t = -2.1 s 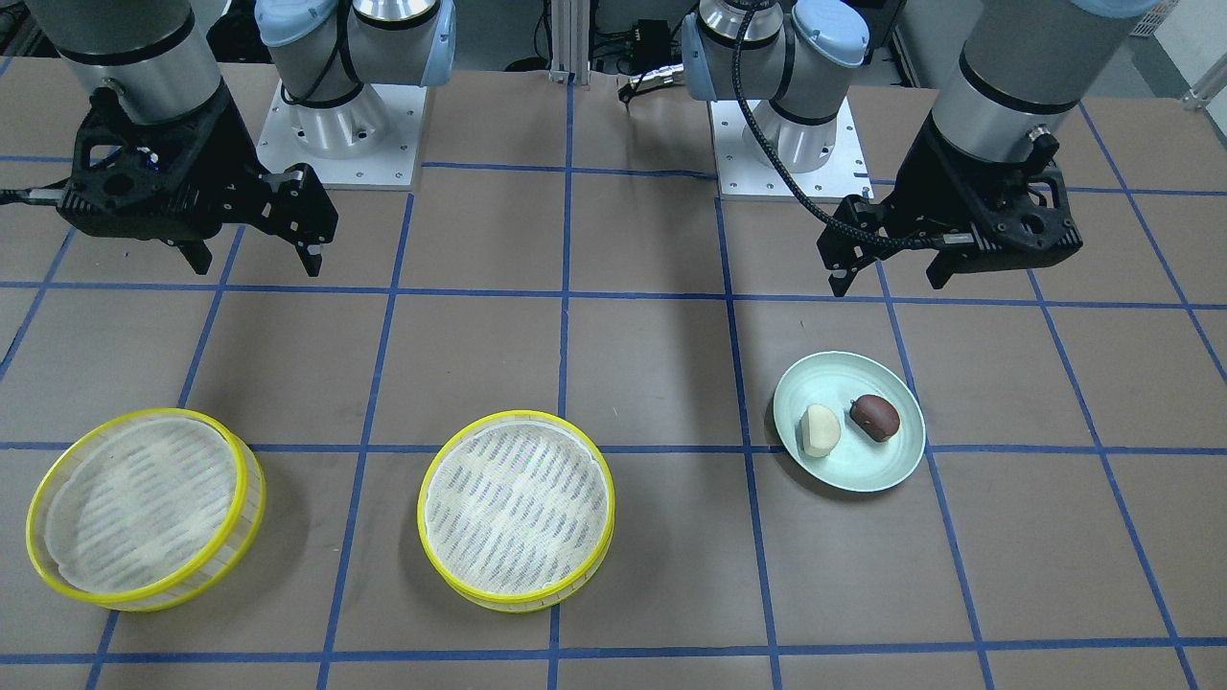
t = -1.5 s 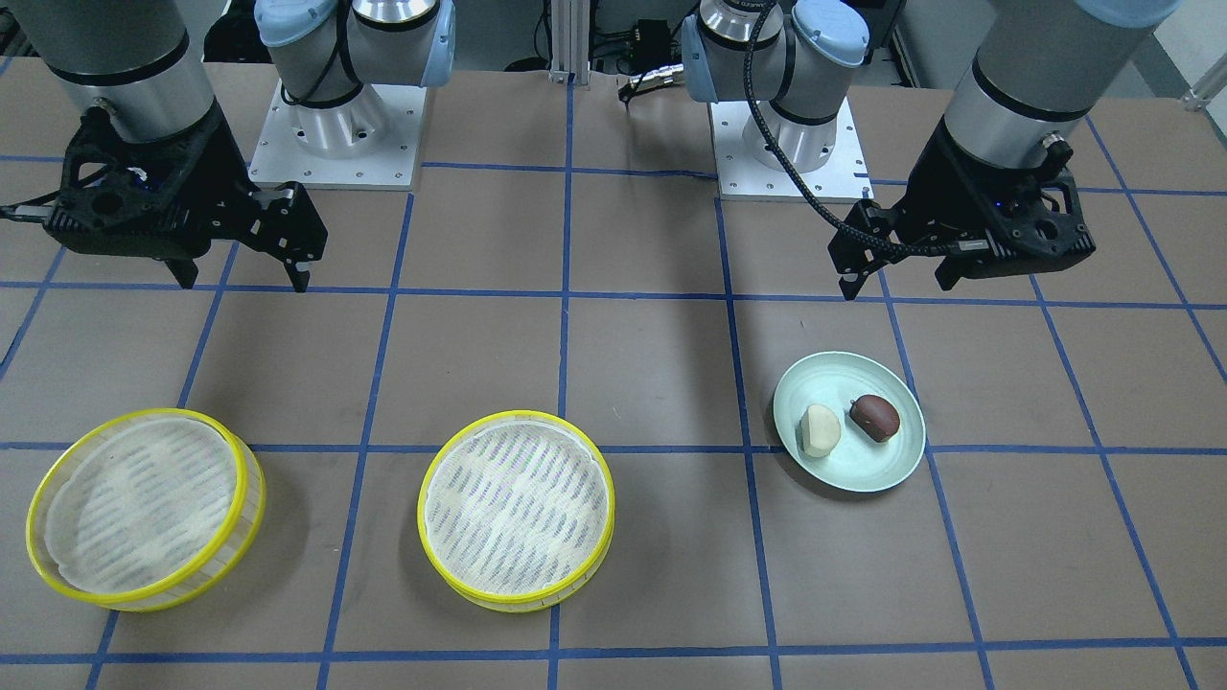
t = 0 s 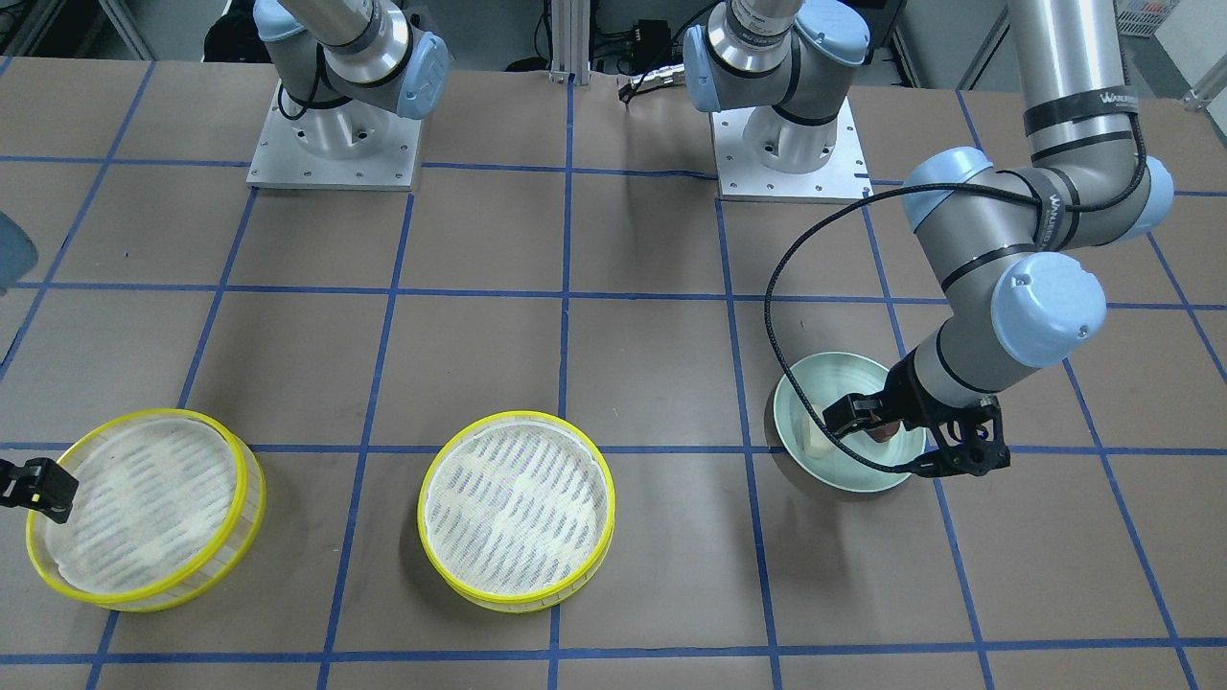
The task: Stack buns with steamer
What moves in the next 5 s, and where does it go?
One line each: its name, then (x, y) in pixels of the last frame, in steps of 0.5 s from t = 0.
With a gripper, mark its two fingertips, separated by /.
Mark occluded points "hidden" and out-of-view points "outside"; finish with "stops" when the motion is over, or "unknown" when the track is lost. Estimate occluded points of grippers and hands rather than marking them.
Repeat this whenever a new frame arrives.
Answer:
white bun: (820, 429) hidden hidden hidden (661, 517) (598, 501) (563, 503) (547, 515) (539, 521) hidden hidden
yellow-rimmed steamer tray: (146, 508) (146, 508) (143, 503) (140, 497) (137, 492) (158, 482) (181, 475) (203, 469) (286, 466) (444, 468) (473, 479)
robot's left gripper: (889, 425)/(824, 433) (859, 433)/(802, 437) (836, 439)/(819, 440) (831, 472)/(824, 474) (707, 519)/(703, 521) (597, 516)/(592, 518) (593, 495)/(557, 507) (606, 485)/(544, 505) (716, 478)/(646, 495) (909, 425)/(839, 443) (918, 389)/(865, 421)
robot's right gripper: (54, 515)/outside (50, 515)/(2, 518) (57, 520)/(39, 522) (46, 519)/(38, 520) (38, 498)/(31, 498) (57, 479)/(50, 479) (92, 464)/(84, 464) (105, 458)/(97, 457) (168, 456)/(160, 455) (346, 449)/(339, 448) (421, 462)/(415, 460)

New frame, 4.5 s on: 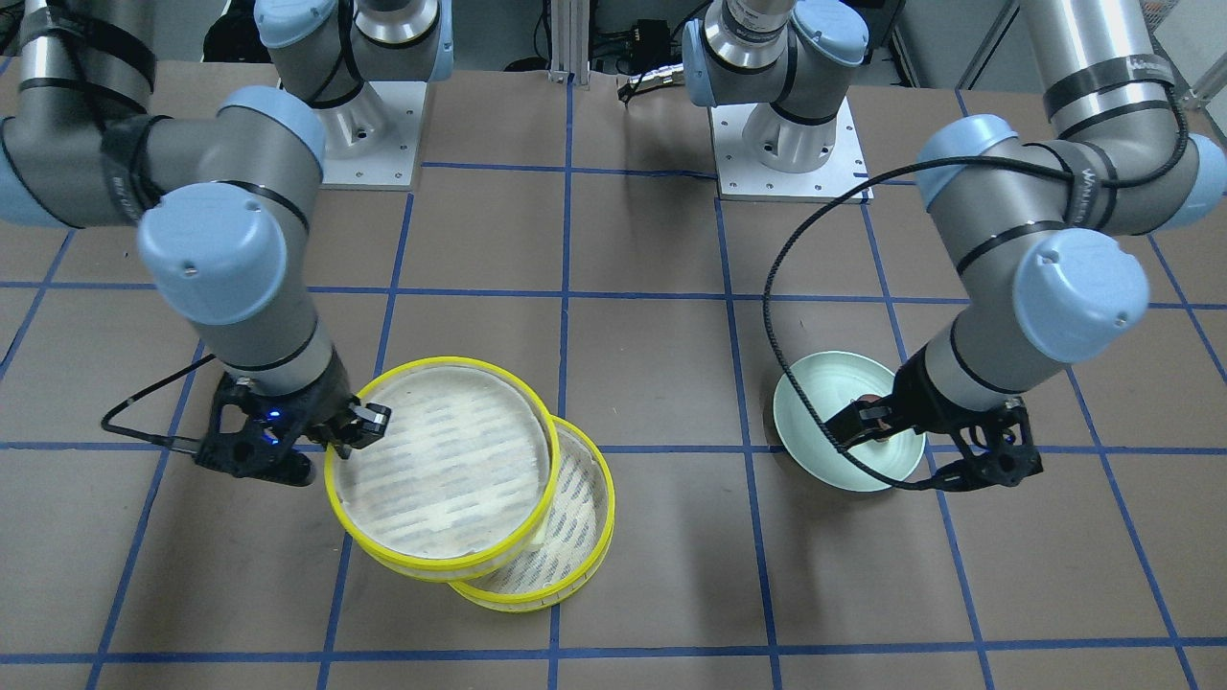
brown bun: hidden hidden (874, 416) (873, 416) (876, 419) (888, 427) (861, 434) (817, 441) (788, 463) (709, 486) (624, 509)
yellow-rimmed steamer tray: (443, 468) (472, 479) (501, 490) (513, 496) (517, 498) (516, 495) (512, 495) stops
robot's left gripper: (905, 428)/(834, 445) (920, 390)/(866, 421) (895, 393)/(847, 430) (887, 401)/(840, 436) (880, 419)/(864, 430) (894, 435)/(884, 442) (896, 440)/(889, 445) (820, 451)/(812, 457) (724, 474)/(718, 479) (604, 469)/(597, 474) (567, 459)/(543, 476)
robot's right gripper: (340, 449)/(333, 448) (421, 461)/(414, 460) (411, 473)/(405, 472) (418, 476)/(412, 475) (421, 480)/(415, 479) (422, 476)/(415, 474) (417, 474)/(411, 473) (412, 477)/(406, 476) (432, 443)/(373, 433) (385, 337)/(290, 341) (352, 294)/(252, 305)

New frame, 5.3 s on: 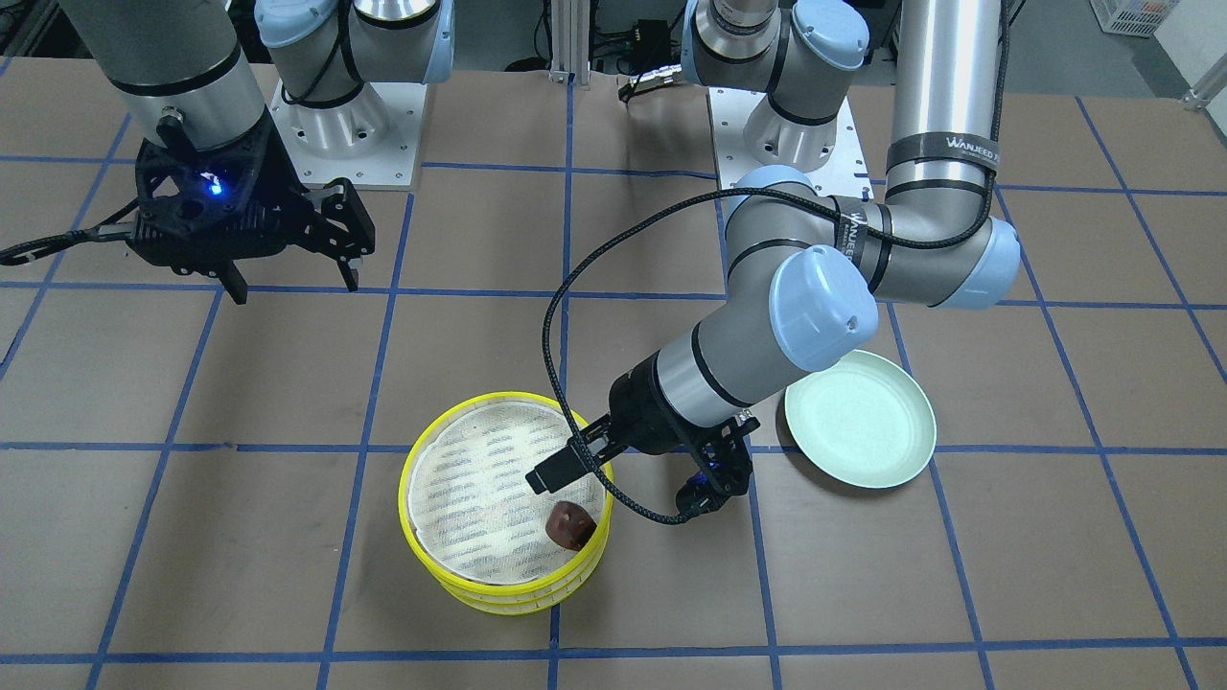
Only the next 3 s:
brown bun: (569, 523) (556, 519) (544, 516) stops
robot's left gripper: (580, 449)/(533, 483) (626, 444)/(564, 474) (770, 419)/(693, 429) (894, 342)/(809, 354) (939, 299)/(854, 316) stops

